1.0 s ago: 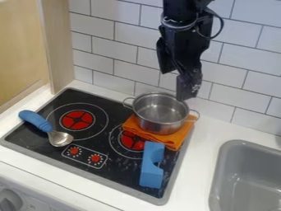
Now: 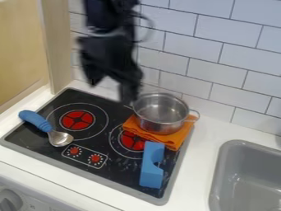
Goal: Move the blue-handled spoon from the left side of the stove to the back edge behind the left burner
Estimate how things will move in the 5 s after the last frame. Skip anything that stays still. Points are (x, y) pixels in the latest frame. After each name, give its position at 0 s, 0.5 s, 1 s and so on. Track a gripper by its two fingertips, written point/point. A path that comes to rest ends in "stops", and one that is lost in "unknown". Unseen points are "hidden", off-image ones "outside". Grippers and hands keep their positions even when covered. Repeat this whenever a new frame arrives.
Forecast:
blue-handled spoon: (46, 128) (46, 128) (46, 128) (46, 128) (46, 128) (46, 128) (46, 128) (51, 123) (55, 122) (58, 117) (68, 99)
black robot gripper: (92, 85)/(126, 104) (27, 95)/(73, 103) (0, 105)/(38, 106) (0, 111)/(33, 102) (4, 117)/(35, 102) (14, 123)/(44, 108) (24, 128)/(54, 113) (33, 123)/(49, 112) (35, 120)/(48, 111) (37, 114)/(51, 105) (46, 94)/(60, 88)

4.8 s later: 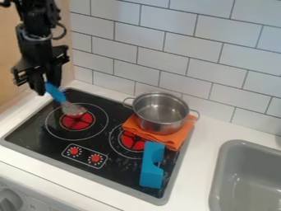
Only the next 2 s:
blue-handled spoon: (63, 99) (74, 98) (85, 97) (87, 102) (89, 100)
black robot gripper: (41, 95)/(55, 88) (54, 94)/(67, 87) (66, 93)/(78, 87) (68, 98)/(81, 91) (67, 97)/(92, 90)

